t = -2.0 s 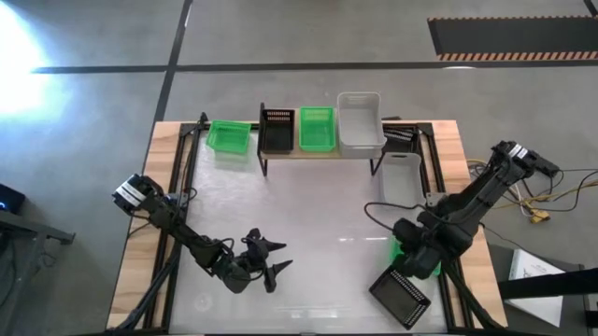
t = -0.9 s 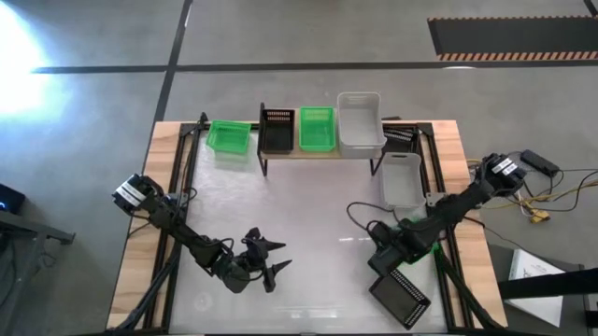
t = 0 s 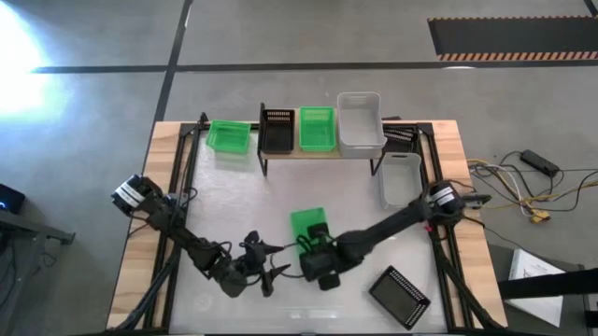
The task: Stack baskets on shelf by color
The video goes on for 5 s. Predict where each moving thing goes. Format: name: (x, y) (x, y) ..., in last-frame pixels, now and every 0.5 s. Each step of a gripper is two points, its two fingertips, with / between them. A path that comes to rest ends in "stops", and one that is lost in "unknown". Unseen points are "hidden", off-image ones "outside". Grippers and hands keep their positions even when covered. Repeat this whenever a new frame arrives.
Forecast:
green plastic basket: (310, 231) (309, 227) (309, 227) (309, 227) (309, 226) (312, 201) (316, 137) (317, 116) (313, 121) (313, 127) (313, 128)
robot's left gripper: (285, 250)/(290, 264) (288, 249)/(293, 264) (315, 249)/(316, 264) (318, 242)/(320, 254) (313, 246)/(313, 247) (312, 222)/(312, 222) (316, 131)/(316, 131) (318, 139)/(318, 139) (314, 141)/(314, 141) (314, 136)/(316, 142) (282, 158)/(283, 166)
robot's right gripper: (312, 255)/(311, 254) (326, 263)/(326, 254) (352, 272)/(354, 264) (352, 267)/(353, 262) (351, 269)/(352, 265) (351, 273)/(352, 269) stops

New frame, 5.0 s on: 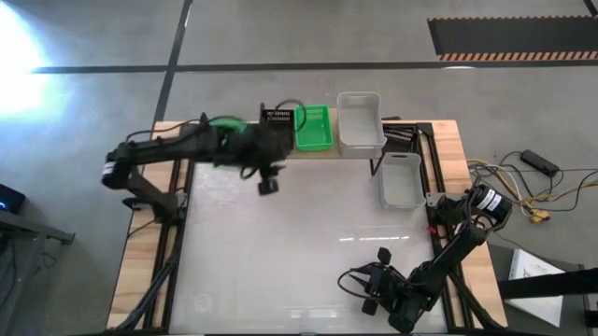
black plastic basket: (400, 297) (399, 297) (399, 297) (363, 269) (335, 251) (319, 250) (307, 251) (307, 251) (307, 249) (298, 229) (292, 196)
robot's left gripper: (282, 158)/(283, 166) (287, 229)/(287, 237) (295, 250)/(294, 257) (295, 253)/(294, 261) (304, 263)/(303, 271) (328, 254)/(328, 262) (325, 263)/(325, 271) (313, 266)/(310, 280) (310, 268)/(309, 276) (299, 250)/(299, 250) (280, 163)/(280, 163)
robot's right gripper: (350, 274)/(351, 271) (374, 306)/(374, 302) (383, 293)/(384, 289) (324, 241)/(326, 238) (362, 257)/(363, 253) (369, 259)/(371, 257) (335, 273)/(336, 270) (346, 269)/(348, 266) stops

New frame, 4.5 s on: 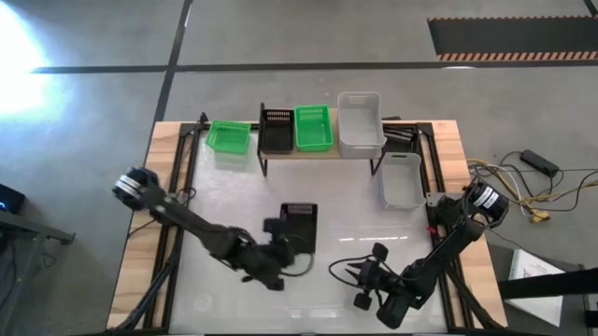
black plastic basket: (298, 229) (292, 196) (286, 163) (280, 131) (276, 129) stops
green plastic basket: (229, 136) (229, 136) (229, 136) (229, 136) (229, 136) (229, 136) (229, 136) (224, 141) (213, 153) (213, 154) (263, 135)
robot's left gripper: (299, 250)/(299, 250) (280, 163)/(280, 163) (277, 143)/(277, 143) (282, 147)/(282, 148) (265, 136)/(267, 143) (230, 142)/(234, 147) (235, 142)/(242, 147) (238, 142)/(248, 149) (239, 157)/(240, 158) (229, 169)/(230, 170) (259, 151)/(259, 152)

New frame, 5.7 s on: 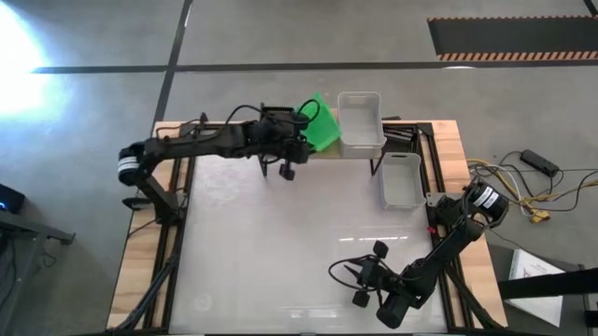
green plastic basket: (316, 122) (306, 112) (306, 114) (309, 117) (313, 124) stops
robot's left gripper: (315, 146)/(315, 148) (305, 139)/(304, 140) (303, 141)/(302, 142) (303, 139)/(301, 142) (303, 135)/(301, 141) (302, 130)/(299, 135) (300, 124)/(299, 130) (320, 132)/(322, 139) (310, 137)/(311, 144) (299, 134)/(300, 141) (304, 181)/(304, 188)
robot's right gripper: (345, 265)/(346, 261) (345, 265)/(346, 262) (345, 265)/(346, 262) (345, 265)/(346, 262) (345, 265)/(346, 262) (345, 265)/(346, 262) (345, 265)/(346, 262) (344, 264)/(346, 261) (344, 264)/(346, 261) (344, 264)/(346, 261) (373, 267)/(375, 264)

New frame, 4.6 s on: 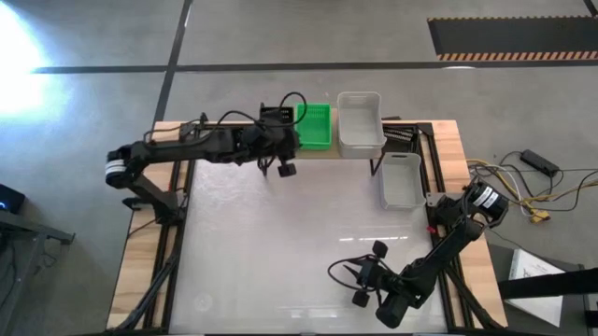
translucent white basket: (402, 180) (402, 180) (402, 180) (402, 180) (401, 181) (399, 183) (392, 205) (386, 225) (386, 225) (375, 231) (364, 239)
robot's left gripper: (299, 135)/(301, 142) (303, 198)/(303, 205) (296, 250)/(296, 257) (300, 253)/(299, 260) stops
robot's right gripper: (344, 265)/(346, 261) (384, 271)/(385, 268) (383, 261)/(384, 258) (388, 214)/(391, 207) (392, 203)/(395, 193) (389, 203)/(390, 196) (378, 227)/(379, 219) (360, 253)/(361, 243) (370, 260)/(374, 251) (364, 263)/(364, 259) (365, 285)/(365, 285)

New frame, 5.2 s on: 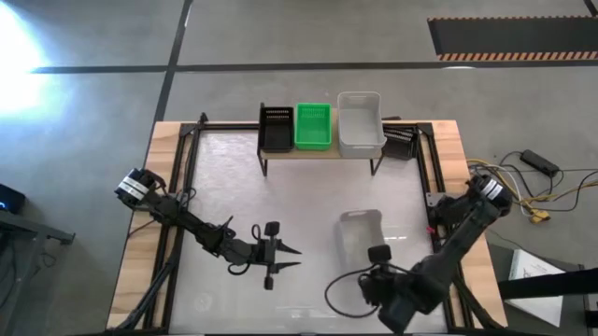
translucent white basket: (362, 242) (359, 159) (362, 107) (362, 104) (364, 110) (364, 111) (364, 111) (359, 123) (359, 127) (359, 119) (359, 119)
robot's right gripper: (365, 280)/(365, 280) (356, 213)/(356, 213) (362, 130)/(362, 130) (359, 133)/(359, 133) (364, 140)/(364, 135) (359, 145)/(359, 137) (356, 143)/(356, 142) (357, 142)/(357, 142) (357, 146)/(357, 144) (360, 153)/(361, 146) (346, 158)/(346, 157)

